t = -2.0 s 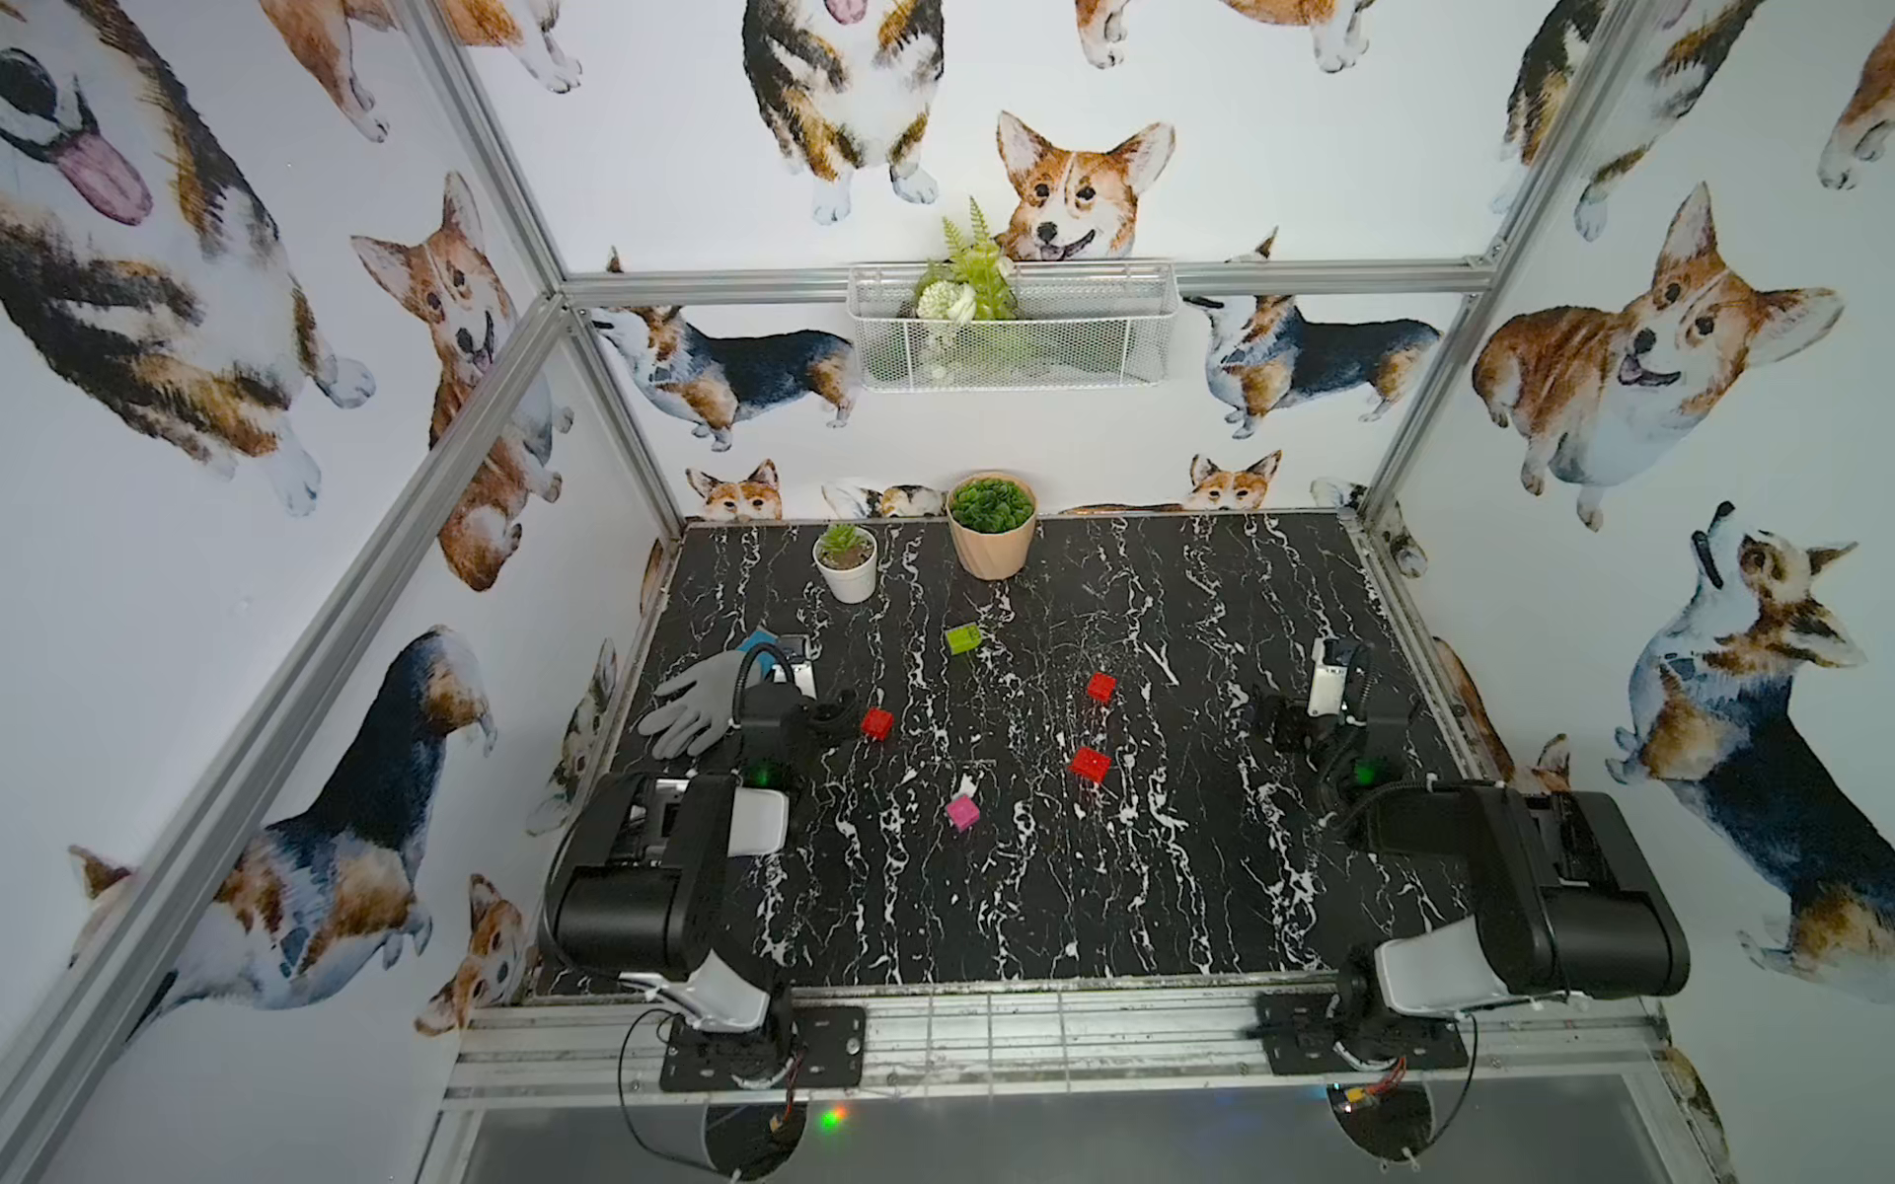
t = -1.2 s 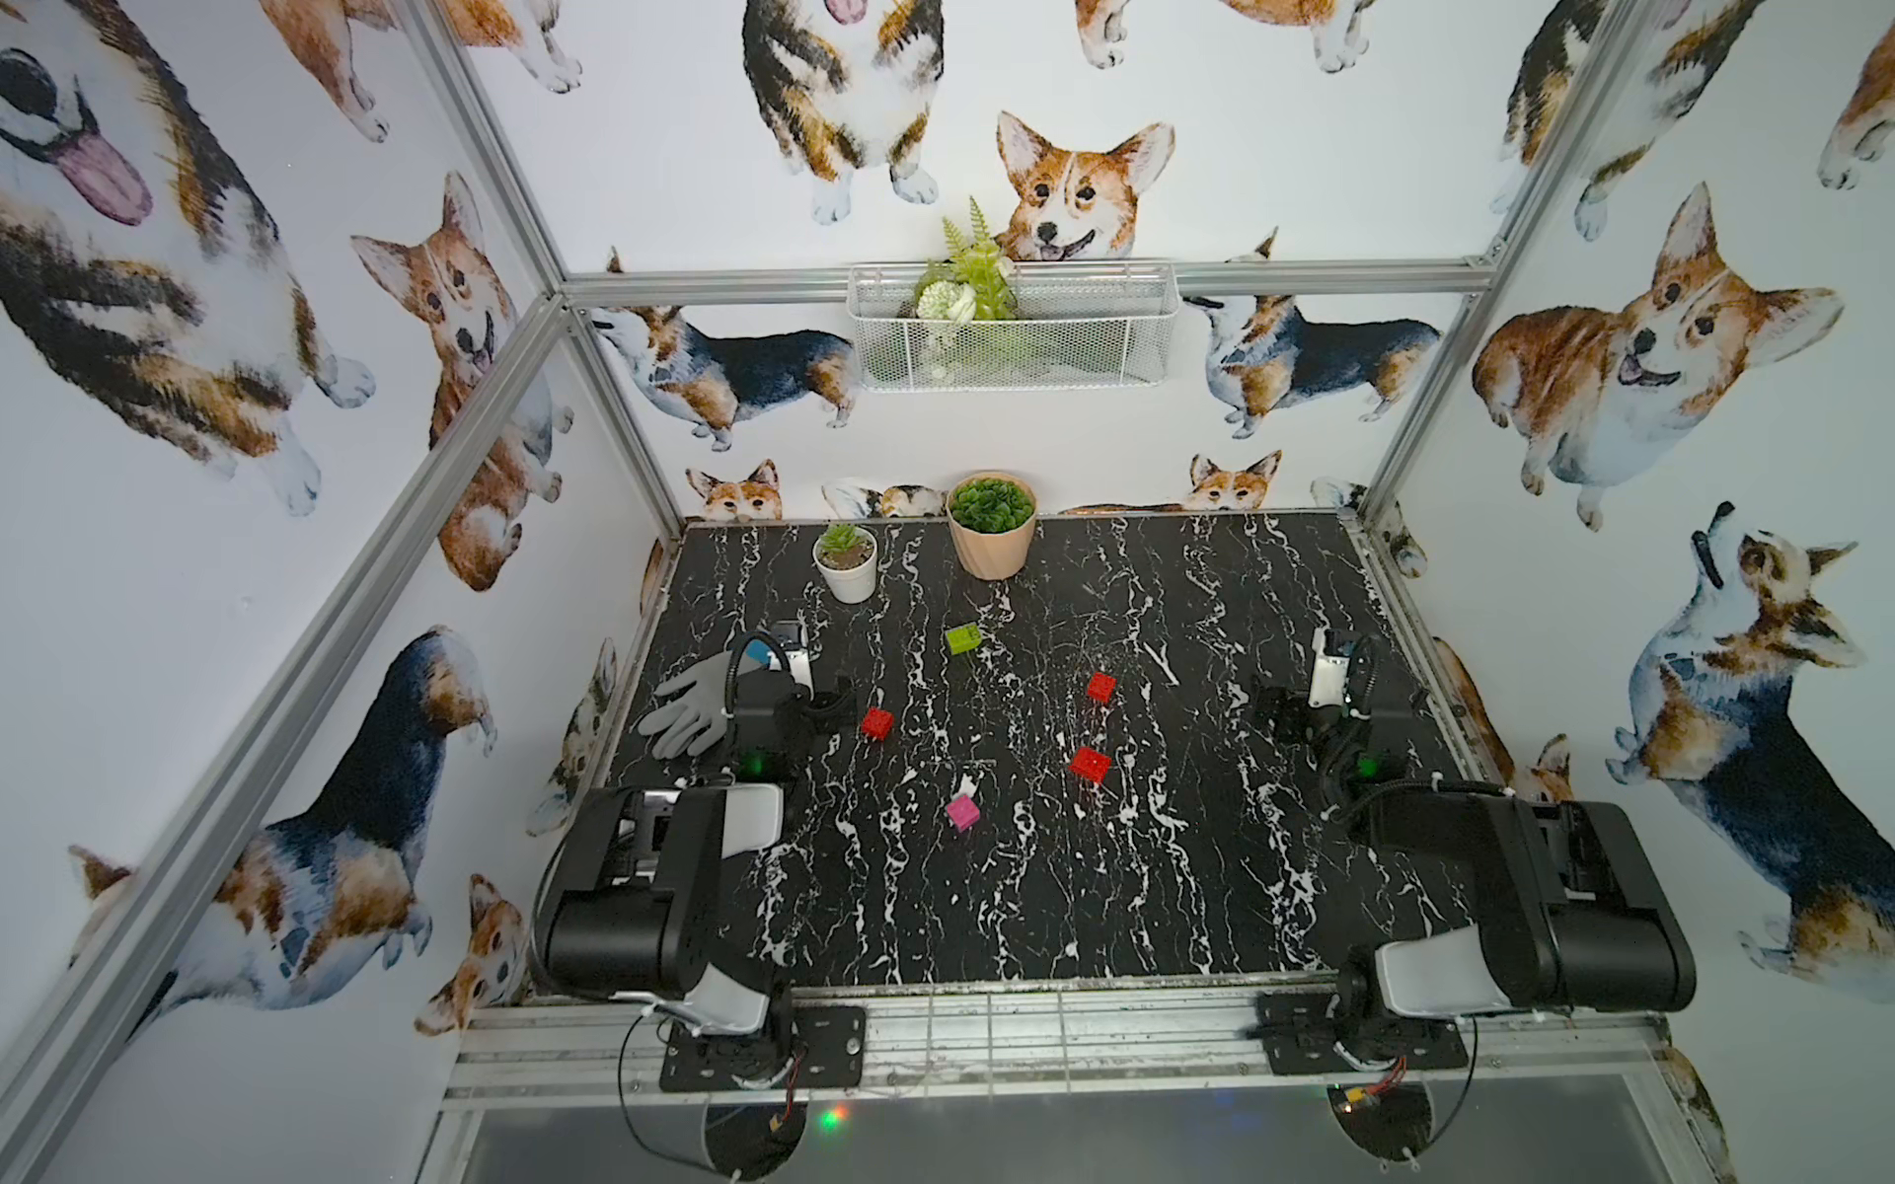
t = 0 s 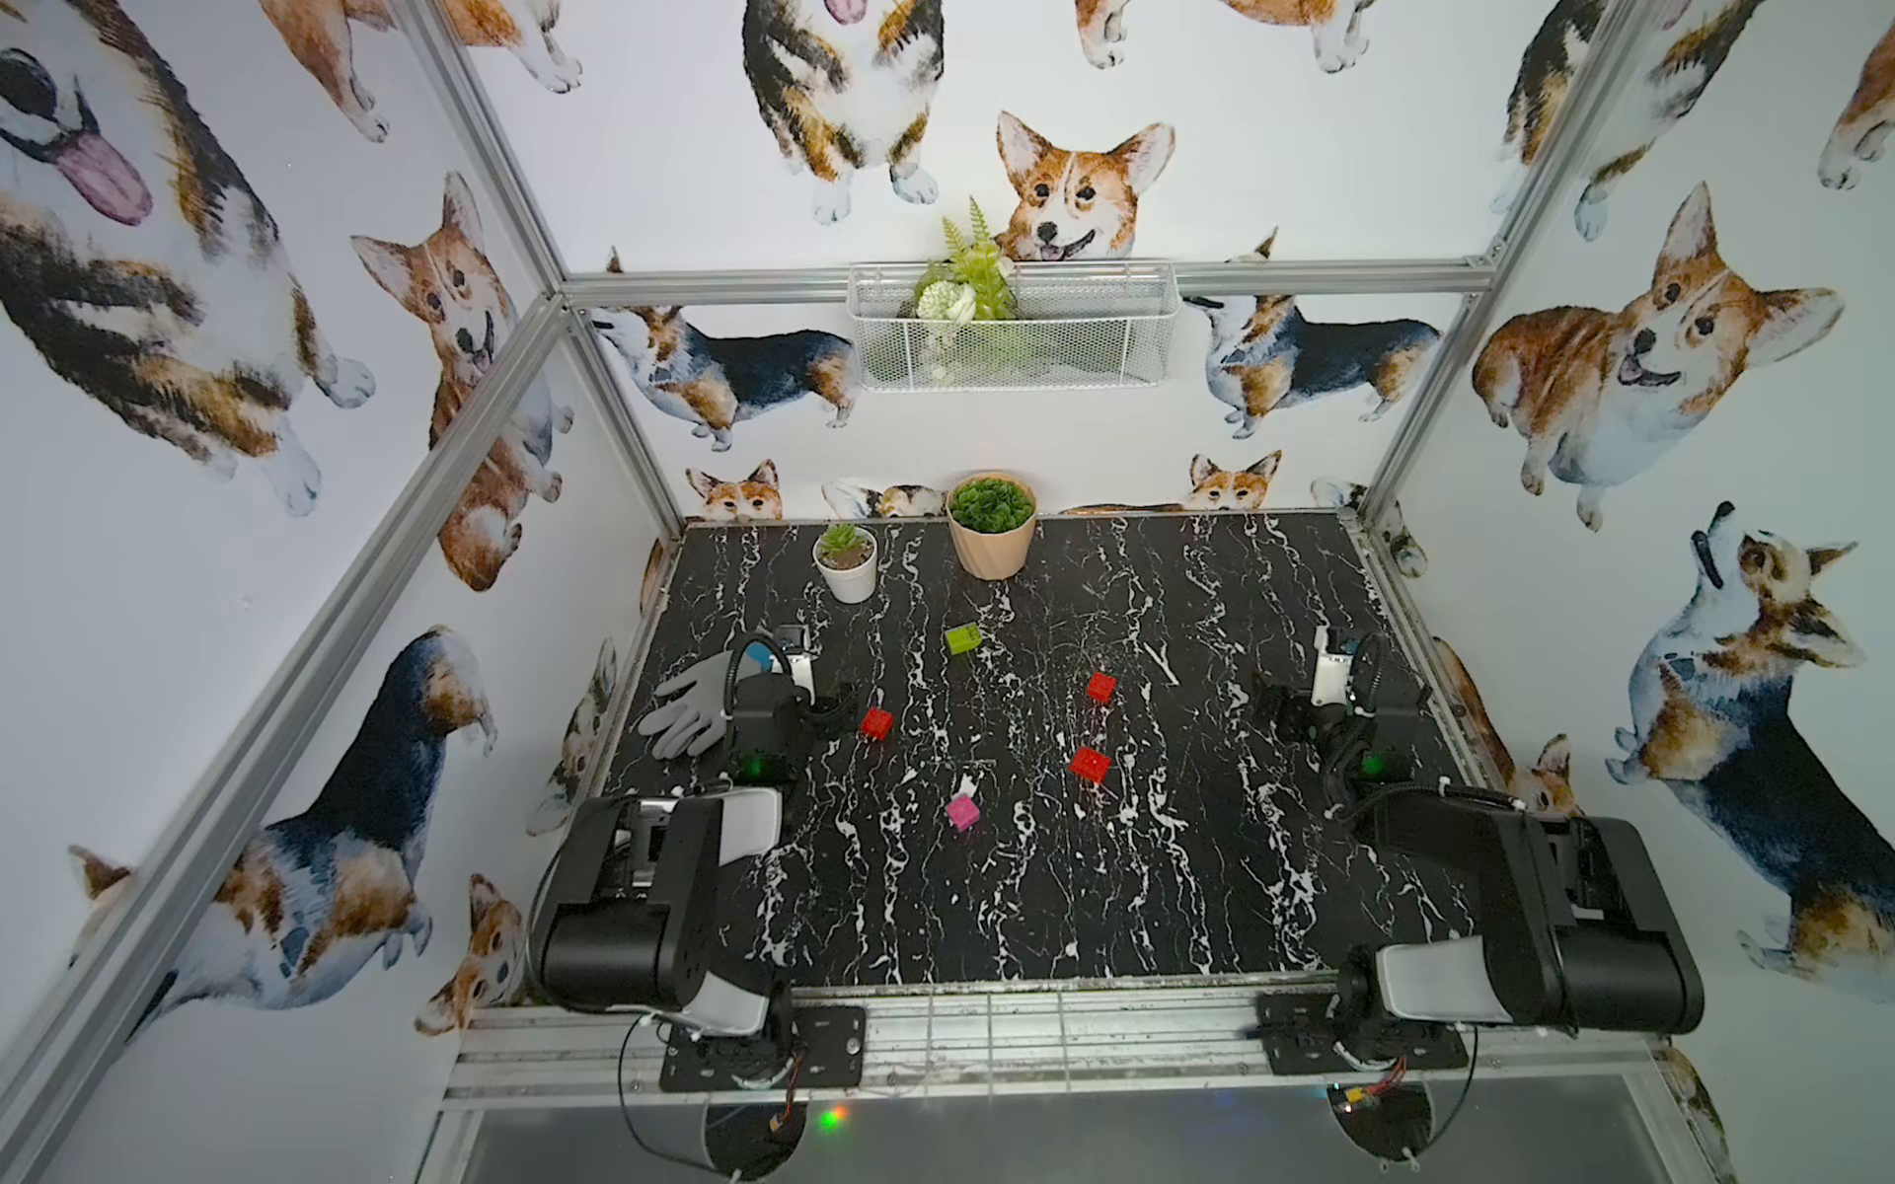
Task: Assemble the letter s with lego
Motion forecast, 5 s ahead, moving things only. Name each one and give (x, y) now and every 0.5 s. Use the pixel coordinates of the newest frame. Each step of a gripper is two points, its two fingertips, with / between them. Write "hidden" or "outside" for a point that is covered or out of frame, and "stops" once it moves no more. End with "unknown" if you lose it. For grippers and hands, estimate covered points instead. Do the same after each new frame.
large red lego brick: (1090, 764) (1090, 764) (1089, 763) (1087, 761) (1080, 760) (1065, 758) (1050, 756) stops
left gripper: (856, 690)/(853, 725) (850, 669)/(848, 707) (878, 692)/(867, 732) (910, 721)/(891, 764) (926, 740)/(900, 783) (924, 745)/(894, 788) (922, 750)/(887, 792) (921, 750)/(883, 793) (928, 739)/(892, 786) (935, 734)/(904, 779) (939, 728)/(912, 772)
right gripper: (1252, 690)/(1255, 725) (1255, 664)/(1258, 704) (1197, 695)/(1208, 734) (1129, 736)/(1150, 771) (1086, 755)/(1110, 786) (1073, 748)/(1091, 778) (1059, 742)/(1072, 769) (1056, 740)/(1068, 769) (1092, 713)/(1108, 740) (1104, 679)/(1129, 708) (1093, 675)/(1119, 704)

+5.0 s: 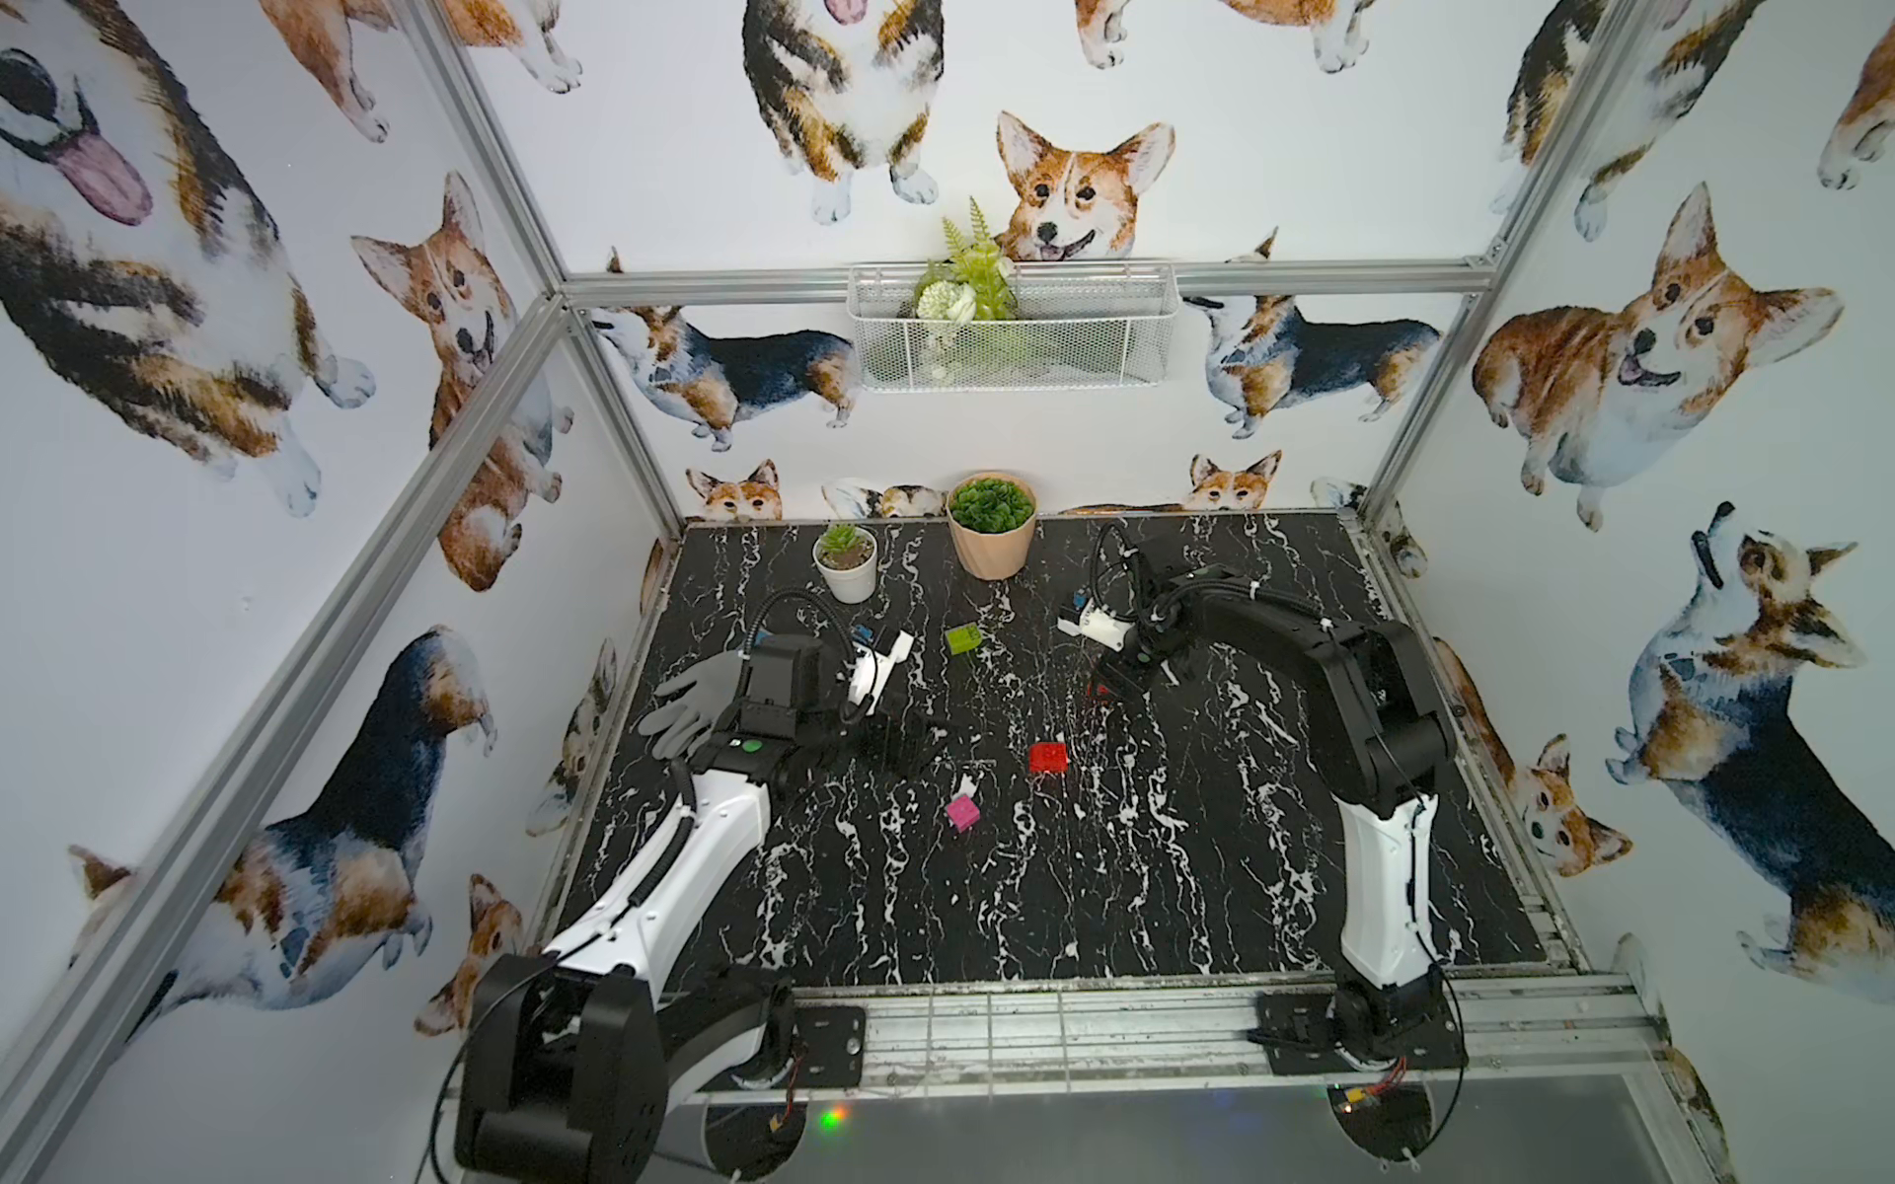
small red lego brick: (1102, 687) (1102, 687) (1107, 690) (1084, 711) (1073, 729) (1069, 746) stops
left gripper: (939, 728)/(912, 773) (942, 725)/(912, 770) (942, 722)/(915, 767) (933, 733)/(904, 777) (926, 744)/(896, 787) (921, 755)/(888, 796) (921, 755)/(888, 796) (924, 755)/(891, 796) (924, 755)/(891, 797) (913, 751)/(879, 787) (885, 743)/(847, 758)
right gripper: (1093, 675)/(1119, 704) (1095, 678)/(1116, 699) (1102, 681)/(1122, 699) (1080, 700)/(1097, 722) (1070, 716)/(1084, 740) (1066, 731)/(1081, 755) (1066, 731)/(1081, 755) (1066, 734)/(1078, 758) (1061, 737)/(1074, 761) (1069, 729)/(1084, 756) (1099, 707)/(1113, 743)

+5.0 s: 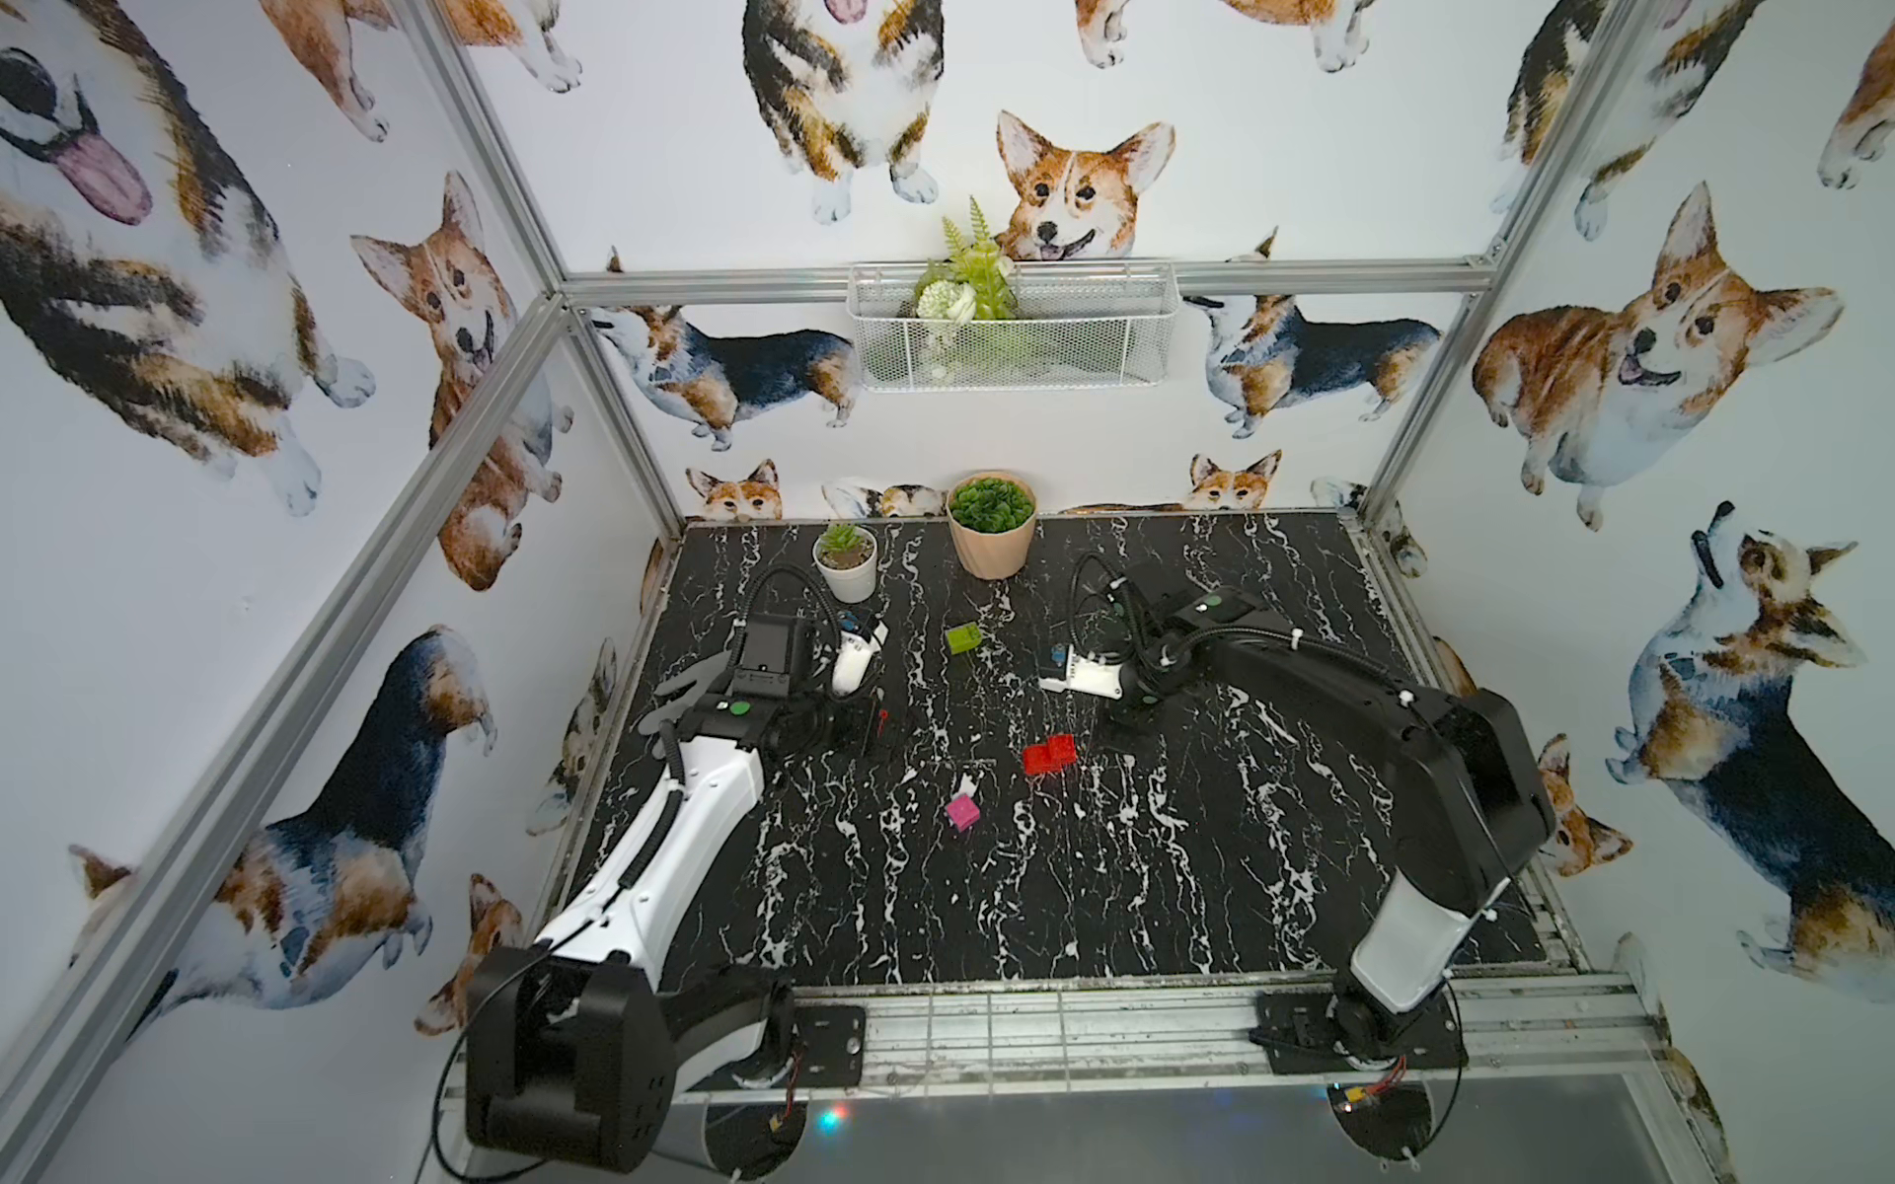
small red lego brick: (876, 722) hidden (876, 722) (876, 722) hidden (980, 715) (1022, 736) (1035, 742) stops
left gripper: (885, 743)/(847, 758) (894, 731)/(850, 731) (897, 728)/(850, 725) (891, 731)/(862, 728) (910, 726)/(881, 728) (991, 711)/(965, 730) (1031, 730)/(1010, 753) (1044, 736)/(1023, 758) stops
right gripper: (1099, 707)/(1113, 743) (1161, 722)/(1190, 755) (1170, 722)/(1208, 749) (1170, 722)/(1208, 749) (1167, 723)/(1203, 751) (1153, 725)/(1181, 758) (1145, 725)/(1167, 760) stops

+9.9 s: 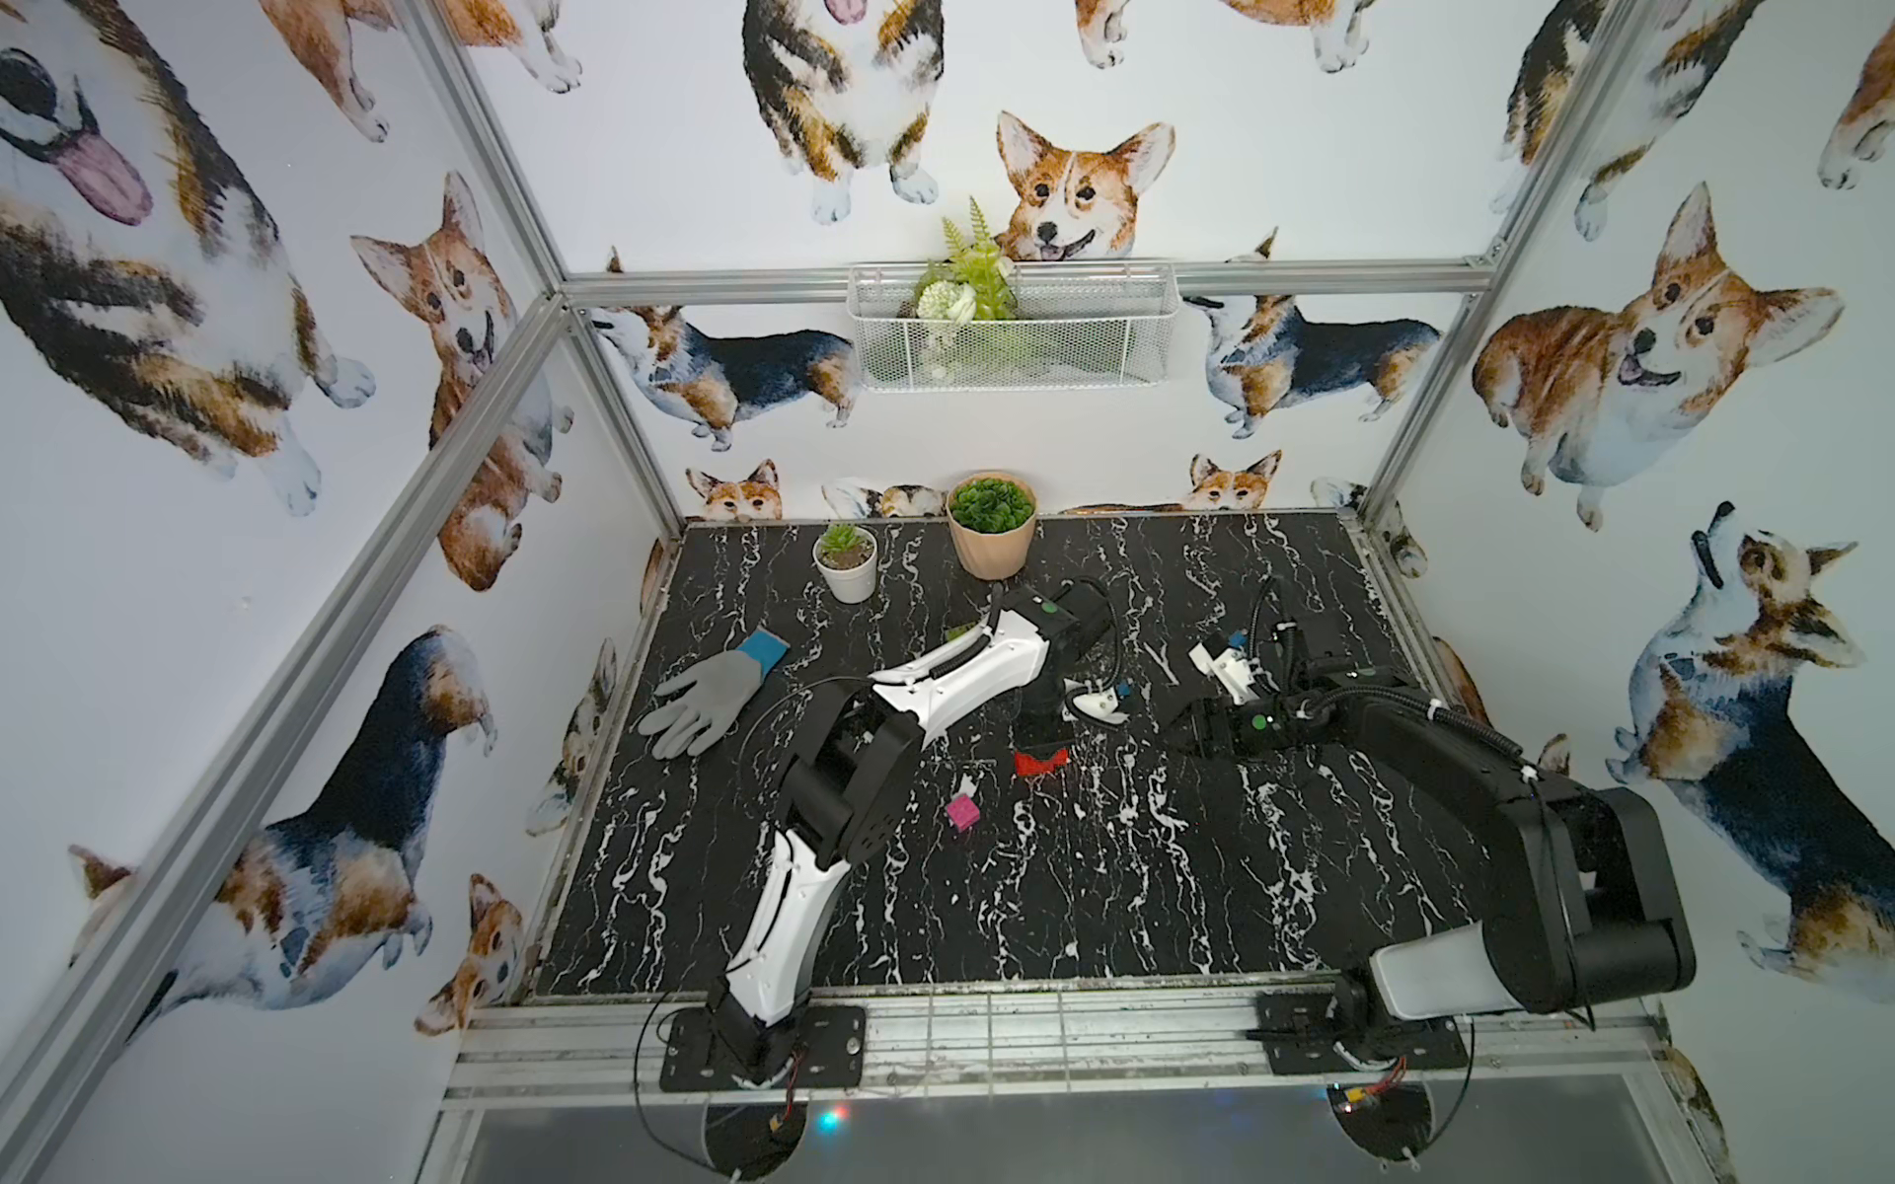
pink lego brick: (962, 811) (962, 811) (962, 811) hidden hidden hidden hidden hidden (918, 731) stops
left gripper: (1054, 746)/(1030, 755) (1054, 746)/(1030, 755) (1051, 737)/(1024, 752) (1007, 779)/(969, 803) (991, 808)/(953, 832) (986, 814)/(958, 832) (983, 811)/(959, 826) (936, 737)/(909, 740) (936, 731)/(900, 731) (958, 673)/(917, 673) (973, 639)/(937, 658)

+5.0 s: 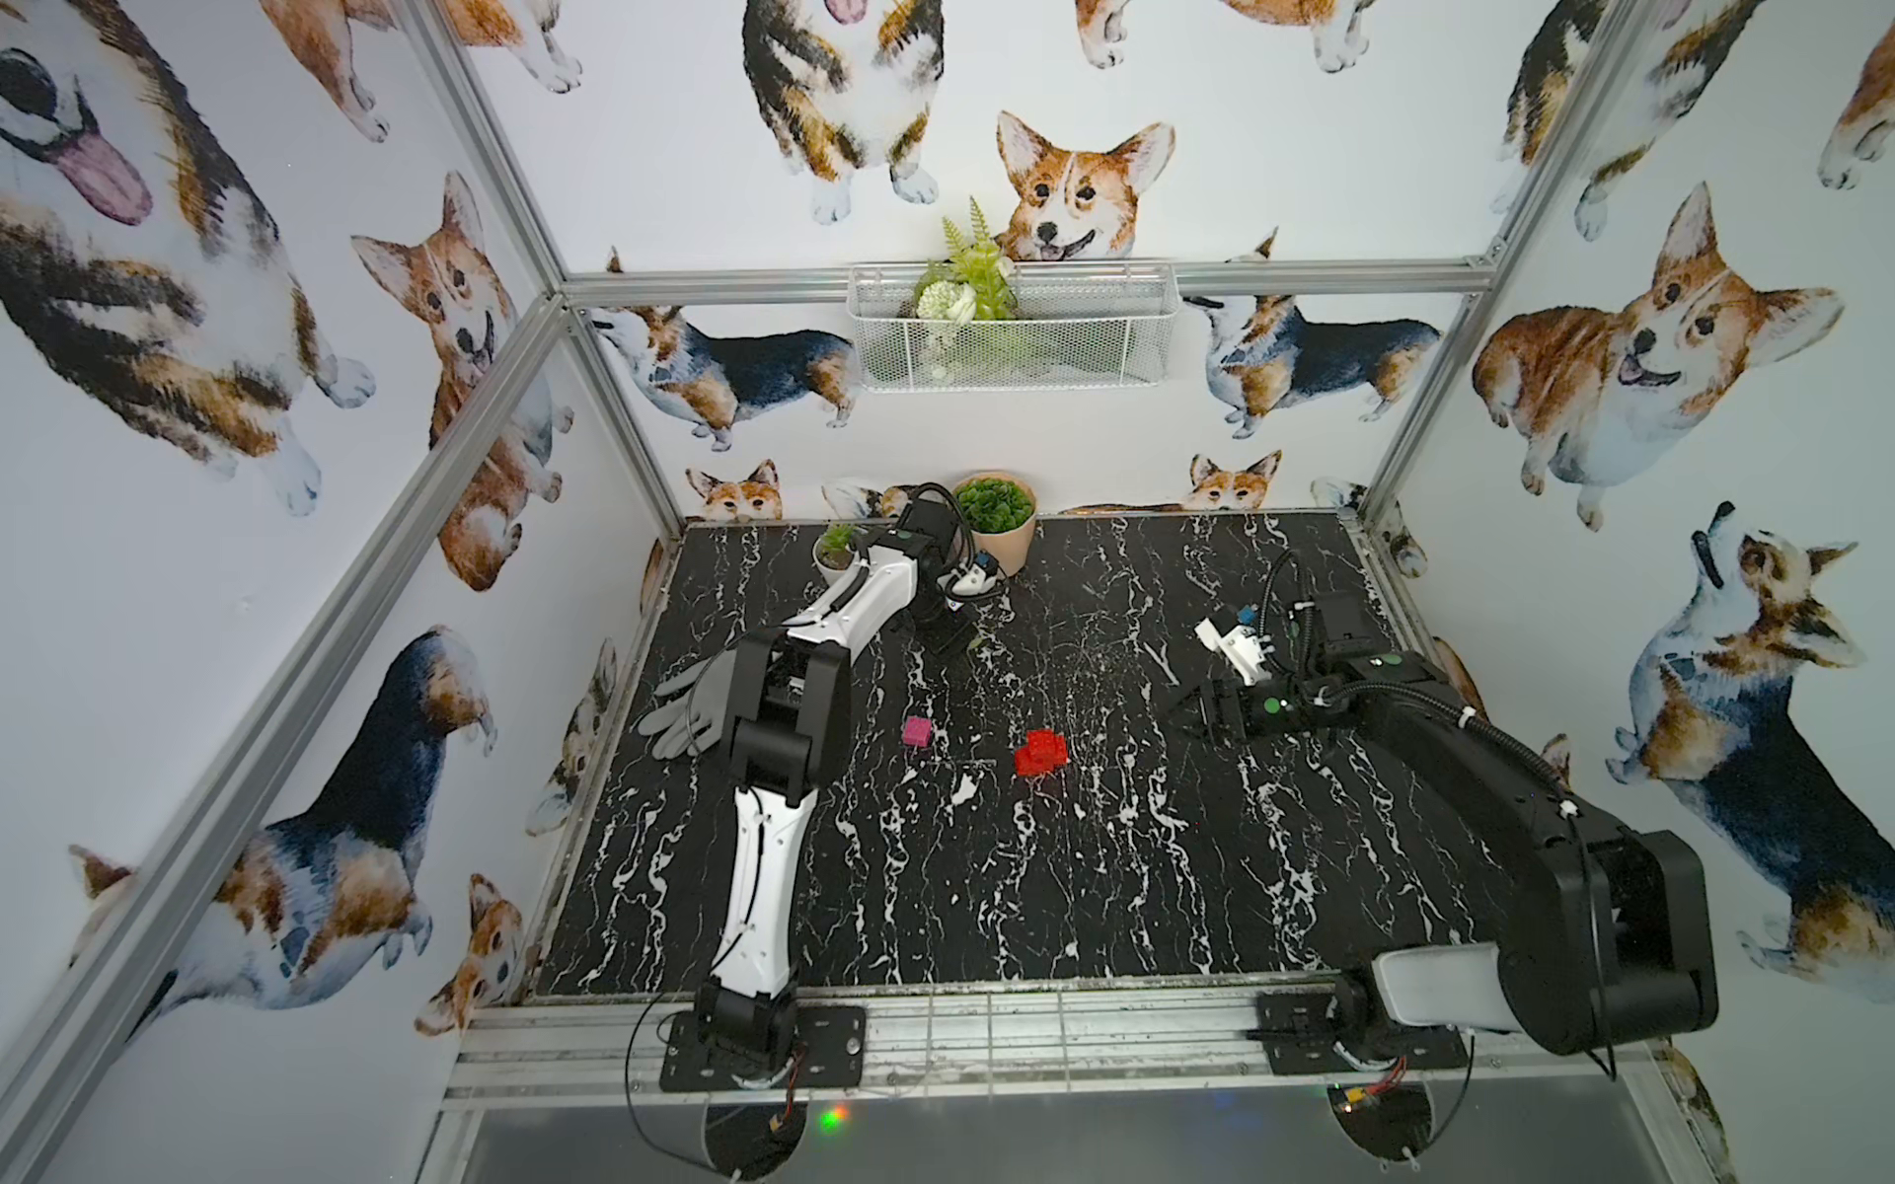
left gripper: (974, 636)/(939, 657) (971, 633)/(944, 654) (971, 633)/(944, 654) (966, 633)/(939, 652) (949, 698)/(930, 725) (943, 721)/(929, 747) stops

